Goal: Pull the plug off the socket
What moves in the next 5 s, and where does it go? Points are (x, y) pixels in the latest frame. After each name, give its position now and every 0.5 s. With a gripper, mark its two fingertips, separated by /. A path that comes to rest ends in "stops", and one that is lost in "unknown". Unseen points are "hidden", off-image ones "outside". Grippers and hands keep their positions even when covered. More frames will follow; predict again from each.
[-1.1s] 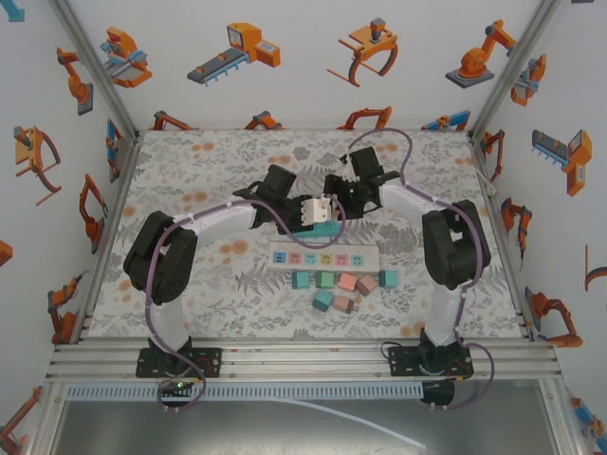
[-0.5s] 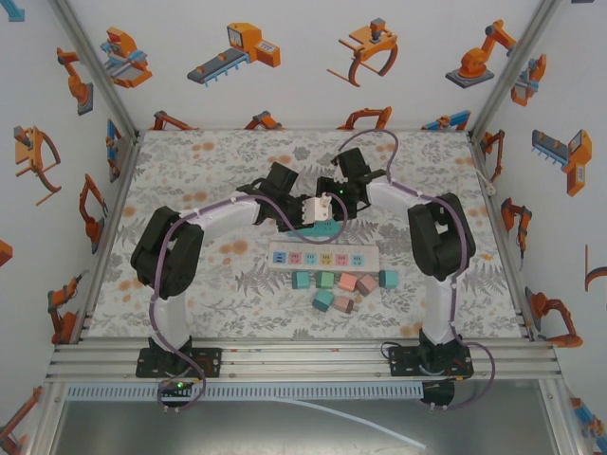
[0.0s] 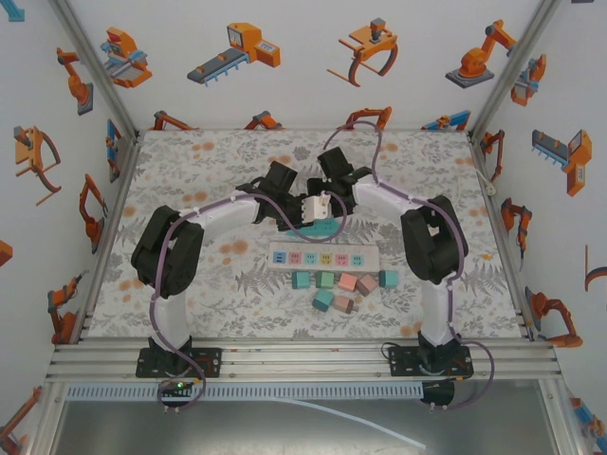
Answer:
pink cube plug: hidden hidden hidden hidden hidden (281, 228) (285, 289) (294, 295) stops
robot's left gripper: (314, 216)/(314, 227) (314, 215)/(314, 225) (312, 213)/(312, 223) (310, 206)/(311, 217) (300, 201)/(302, 212) (281, 210)/(289, 217) (281, 274)/(288, 271) (297, 284)/(304, 280) (291, 285)/(303, 280) (255, 257)/(283, 252) (167, 222)/(202, 215)
robot's right gripper: (313, 202)/(332, 202) (314, 201)/(334, 200) (312, 200)/(332, 199) (311, 200)/(332, 198) (311, 198)/(332, 197) (318, 173)/(340, 175) (334, 182)/(356, 186) (341, 181)/(363, 185) (345, 180)/(368, 184) (361, 173)/(386, 178) (428, 195)/(460, 210)

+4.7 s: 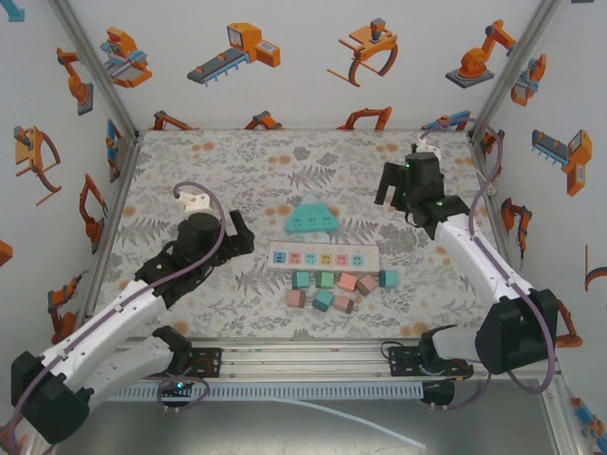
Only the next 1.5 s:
robot's left gripper: (213, 226)/(246, 220) (160, 229)/(194, 223) (168, 221)/(198, 216) (171, 216)/(201, 212)
robot's right gripper: (387, 177)/(416, 185) (431, 212)/(461, 227) (411, 218)/(443, 223) (412, 211)/(444, 217)

